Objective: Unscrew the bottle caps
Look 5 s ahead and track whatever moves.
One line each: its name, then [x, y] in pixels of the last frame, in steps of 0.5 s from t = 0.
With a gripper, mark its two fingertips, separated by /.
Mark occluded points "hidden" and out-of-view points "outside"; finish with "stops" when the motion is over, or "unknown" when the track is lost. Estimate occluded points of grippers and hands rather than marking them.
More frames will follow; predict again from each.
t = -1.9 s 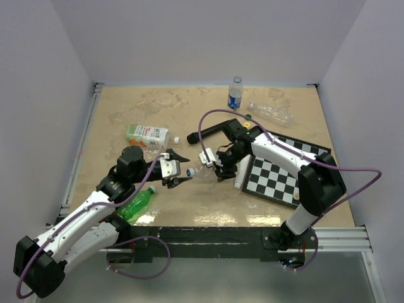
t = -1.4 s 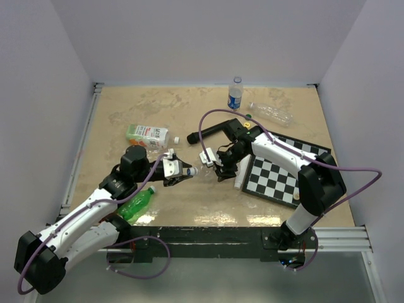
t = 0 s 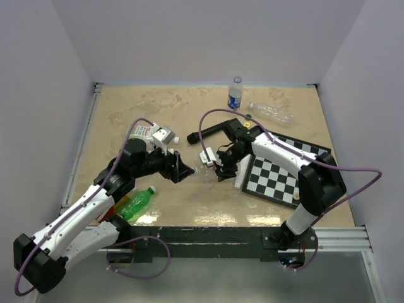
clear plastic bottle: [214, 171] [214, 171] [214, 171] [214, 171] [214, 171] [214, 171] [214, 170] [214, 170] [214, 170] [213, 164] [212, 156]
robot's left gripper: [181, 160]/[194, 170] [179, 157]/[186, 182] [189, 162]/[192, 179] [192, 164]/[193, 176] [193, 168]/[194, 176] [187, 164]/[192, 168] [164, 141]/[171, 141] [150, 105]/[156, 103] [140, 110]/[146, 108] [134, 113]/[146, 109] [146, 101]/[160, 100]
robot's right gripper: [218, 180]/[214, 171] [218, 180]/[214, 171] [218, 181]/[214, 171] [219, 181]/[214, 171] [219, 181]/[215, 171] [217, 179]/[213, 169] [218, 180]/[213, 170] [218, 179]/[213, 169] [218, 179]/[213, 169] [218, 178]/[214, 169] [213, 171]/[210, 161]

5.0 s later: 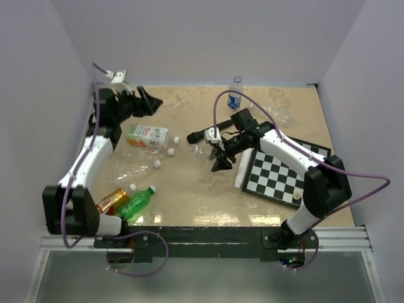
clear plastic bottle: [211, 155] [211, 143] [211, 142] [211, 142] [211, 142] [192, 131] [155, 108] [118, 101] [115, 105] stops
robot's left gripper: [148, 101]/[162, 101] [183, 123]/[190, 132] [187, 125]/[193, 135] [196, 125]/[202, 132] [200, 128]/[203, 130] [186, 125]/[190, 128] [136, 82]/[144, 82] [104, 81]/[111, 80] [106, 87]/[113, 86] [105, 90]/[116, 88] [99, 90]/[119, 86]
robot's right gripper: [212, 170]/[210, 160] [206, 161]/[205, 152] [207, 160]/[206, 151] [207, 160]/[206, 151] [207, 160]/[207, 151] [210, 167]/[208, 147] [215, 162]/[215, 141] stops

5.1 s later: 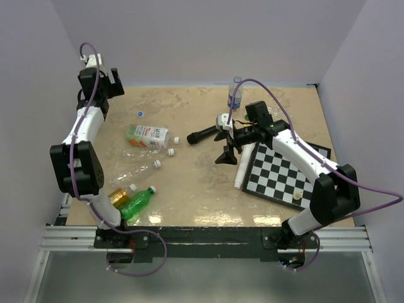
green bottle with white cap: [136, 204] [136, 204] [136, 204] [136, 204] [136, 204] [136, 204] [148, 198] [168, 186] [191, 168] [198, 165] [199, 164]
robot's left gripper: [97, 89]/[119, 85] [87, 91]/[112, 86] [113, 125]/[135, 124] [120, 141]/[141, 141] [110, 142]/[134, 139] [110, 142]/[133, 139] [110, 142]/[133, 139] [119, 140]/[141, 140] [163, 146]/[175, 152] [189, 152]/[198, 159] [195, 165]/[201, 170]
robot's right gripper: [216, 162]/[215, 141] [216, 162]/[214, 141] [213, 183]/[203, 161] [182, 196]/[166, 178] [160, 199]/[147, 183] [156, 202]/[146, 190] [158, 198]/[153, 192] [185, 179]/[182, 172] [213, 165]/[211, 157] stops

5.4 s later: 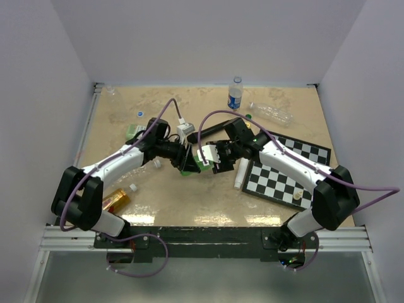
green bottle with white cap: [199, 164] [193, 164] [188, 164] [187, 164] [188, 164] [189, 165] [190, 166] [189, 165] stops
robot's left gripper: [195, 165]/[200, 170] [183, 160]/[189, 173] [181, 159]/[187, 174] [182, 159]/[188, 174] [182, 159]/[188, 174] [184, 159]/[189, 174] [187, 160]/[190, 176] [186, 160]/[189, 175] stops
robot's right gripper: [216, 168]/[212, 153] [225, 149]/[229, 125] [214, 164]/[210, 150] [210, 165]/[206, 156] [209, 163]/[206, 156] [210, 162]/[208, 156] [212, 161]/[209, 154] [214, 167]/[207, 147] [215, 164]/[212, 142] [210, 162]/[208, 149] [208, 161]/[207, 150]

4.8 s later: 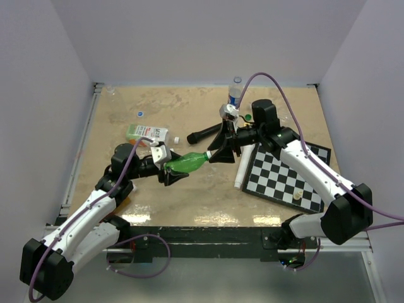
robot's right gripper: [209, 161]/[207, 149] [208, 158]/[207, 152] [208, 158]/[207, 152] [208, 154]/[205, 148] [207, 152]/[204, 147] [215, 158]/[208, 138] [227, 151]/[231, 126] [217, 159]/[216, 139] [210, 159]/[208, 145] [203, 157]/[201, 148] [204, 157]/[202, 146]

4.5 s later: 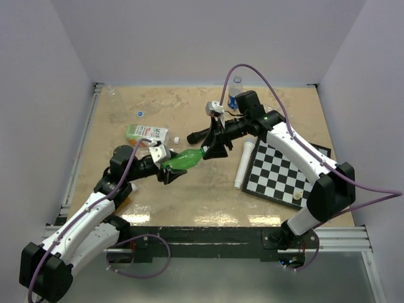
robot's right gripper: [203, 158]/[201, 147] [204, 156]/[203, 145] [205, 153]/[204, 147] [206, 153]/[205, 149] [208, 155]/[206, 149] [208, 153]/[206, 147] [214, 156]/[209, 137] [225, 156]/[223, 136] [219, 157]/[220, 142] [215, 154]/[216, 141] [204, 164]/[203, 153]

